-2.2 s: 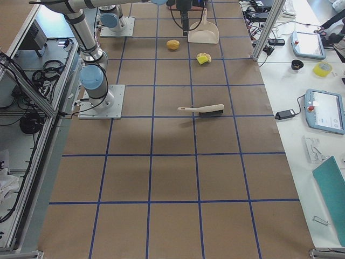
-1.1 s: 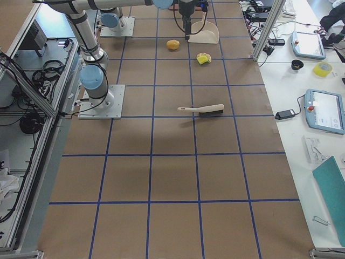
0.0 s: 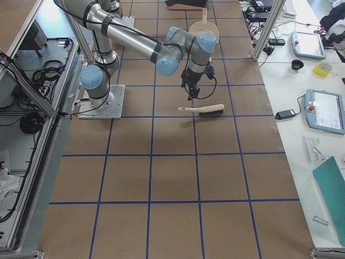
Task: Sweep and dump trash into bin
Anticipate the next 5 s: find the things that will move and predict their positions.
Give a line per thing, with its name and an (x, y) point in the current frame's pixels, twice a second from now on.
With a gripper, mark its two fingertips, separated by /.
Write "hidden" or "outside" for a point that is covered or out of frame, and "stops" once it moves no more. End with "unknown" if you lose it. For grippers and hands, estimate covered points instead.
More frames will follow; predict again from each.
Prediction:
beige hand brush with black bristles: (205, 110) (205, 110) (205, 110) (205, 110) (205, 109) (205, 104) (203, 94) (197, 82) (191, 69) (194, 59) (200, 50)
beige dustpan: (204, 31) (204, 31) (204, 31) (204, 31) (204, 31) (204, 30) (205, 32) (204, 35) (204, 38) stops
pale yellow curved bread piece: (205, 57) (205, 57) (205, 57) (205, 57) (205, 57) hidden hidden hidden (205, 57) (207, 54) (209, 50)
robot's left gripper: outside (193, 0)/(205, 0) (197, 10)/(209, 10) (199, 14)/(210, 14) (198, 16)/(209, 16) (199, 17)/(206, 17) (203, 16)/(207, 16) (205, 16)/(209, 16) (202, 21)/(206, 21) (201, 25)/(205, 25) (201, 25)/(205, 25)
robot's right gripper: (183, 87)/(189, 99) (183, 105)/(188, 117) (182, 107)/(186, 118) (182, 107)/(184, 116) (182, 110)/(184, 114) (184, 108)/(185, 111) (181, 92)/(182, 95) (173, 68)/(173, 71) (169, 59)/(168, 61) (173, 54)/(172, 56) (180, 45)/(180, 49)

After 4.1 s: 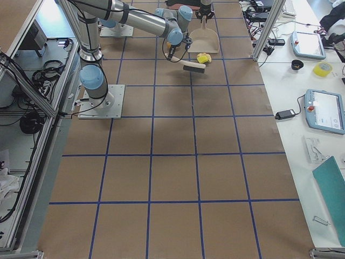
beige hand brush with black bristles: (190, 65) (195, 56) (201, 47) (204, 42) (196, 48) (186, 48) (176, 49) (167, 50) (165, 49) (164, 48) (165, 46)
beige dustpan: (204, 39) (204, 40) (204, 41) (205, 41) (205, 39) (198, 34) (190, 30) (182, 25) (176, 26) (170, 27) (169, 29)
orange potato-shaped lump: (173, 45) (173, 45) (173, 45) (173, 45) (172, 45) (168, 45) (164, 46) (161, 46) stops
yellow sponge piece: (202, 60) hidden hidden hidden (211, 39) (203, 34) (196, 30) (188, 25) (181, 26) (175, 27) (174, 29)
pale yellow curved bread piece: (205, 57) (207, 53) (210, 49) (212, 46) (213, 44) (206, 39) (198, 34) (191, 30) (184, 31) (177, 32) (176, 34)
robot's left gripper: (202, 23)/(206, 23) (201, 25)/(205, 25) (201, 25)/(205, 25) (202, 25)/(206, 25) (203, 24)/(207, 24) (196, 18)/(200, 18) (183, 17)/(187, 17) (182, 10)/(186, 10) (179, 7)/(183, 7) (172, 12)/(176, 13) (172, 16)/(176, 16)
robot's right gripper: (169, 57)/(169, 60) (175, 52)/(174, 55) (182, 43)/(182, 46) (182, 40)/(182, 43) (175, 41)/(174, 43) (165, 37)/(163, 40) (152, 34)/(150, 36) (150, 36)/(148, 38) (147, 35)/(146, 37) stops

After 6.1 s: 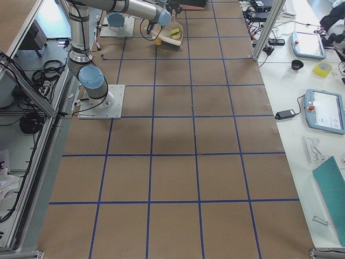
beige hand brush with black bristles: (168, 41) (173, 35) (169, 36) (159, 42) (159, 41) (162, 37) (166, 35) (172, 38) (179, 43) (189, 57) (201, 82)
beige dustpan: (169, 31) (169, 31) (169, 31) (169, 31) (169, 31) (169, 31) (170, 31) (171, 30) (173, 29) (177, 23) (183, 12)
orange potato-shaped lump: (160, 42) (162, 41) (163, 41) (163, 40) (166, 38) (170, 35) (168, 31) (171, 30) (178, 30) (182, 31) hidden
pale yellow curved bread piece: (176, 37) (176, 36) (176, 36) (177, 36) (177, 35) (177, 34) (177, 32) (177, 30) (177, 29) (177, 28) hidden
robot's left gripper: (172, 17)/(176, 17) (173, 17)/(176, 18) (173, 17)/(176, 18) (172, 17)/(176, 18) (173, 17)/(176, 18) (173, 17)/(177, 18) (173, 17)/(177, 18) (174, 16)/(178, 17) (176, 16)/(180, 16) (180, 7)/(184, 8) outside
robot's right gripper: (149, 31)/(148, 34) (156, 24)/(155, 27) (154, 24)/(153, 27) (143, 29)/(142, 31) (136, 30)/(134, 32) (144, 26)/(142, 29) (148, 24)/(147, 27) (147, 27)/(146, 29) (154, 33)/(153, 35) (168, 48)/(168, 50) (183, 78)/(184, 81)

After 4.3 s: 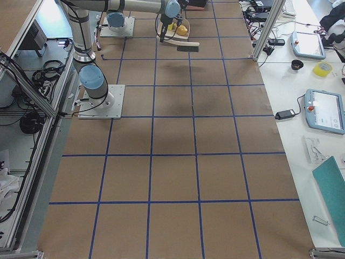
beige hand brush with black bristles: (183, 46) (195, 71) (207, 96) (212, 109) stops
beige dustpan: (175, 28) (181, 17) (187, 5) hidden hidden hidden hidden hidden hidden hidden hidden
robot's left gripper: (177, 13)/(181, 13) (183, 0)/(187, 1) outside outside outside outside outside outside outside outside outside
robot's right gripper: (162, 40)/(161, 42) (176, 61)/(176, 64) (189, 98)/(189, 101) (189, 107)/(189, 110) (188, 106)/(188, 110) (188, 107)/(189, 110) (189, 107)/(189, 113) (192, 102)/(192, 114) (196, 90)/(197, 102) (189, 64)/(190, 77) (193, 44)/(194, 56)

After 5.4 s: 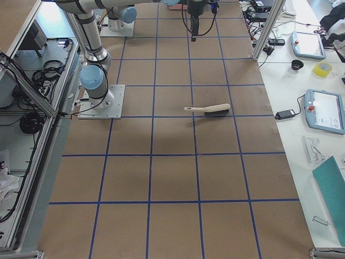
beige dustpan: hidden hidden hidden hidden (211, 15) (209, 26) (207, 29) stops
robot's left gripper: outside outside outside outside (207, 1)/(211, 1) (204, 12)/(208, 12) (203, 16)/(207, 16) (203, 17)/(207, 17) (202, 17)/(207, 17) (203, 11)/(212, 11) outside

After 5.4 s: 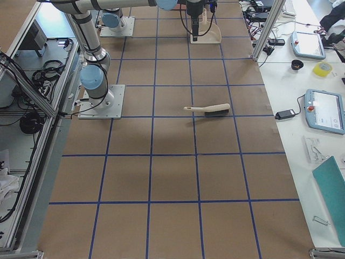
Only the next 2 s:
robot's left gripper: outside outside/(202, 1) outside outside outside

